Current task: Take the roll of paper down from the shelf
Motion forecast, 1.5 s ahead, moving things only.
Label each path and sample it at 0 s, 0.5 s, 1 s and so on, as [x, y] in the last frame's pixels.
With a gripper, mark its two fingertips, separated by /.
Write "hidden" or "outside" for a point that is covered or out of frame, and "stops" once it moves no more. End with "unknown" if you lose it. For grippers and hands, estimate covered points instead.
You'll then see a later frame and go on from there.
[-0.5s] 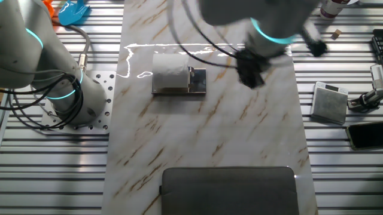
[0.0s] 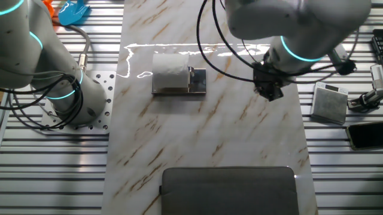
gripper: [256, 90]/[256, 90] [255, 90]/[255, 90] [257, 94]/[257, 94] [273, 110]/[273, 110]

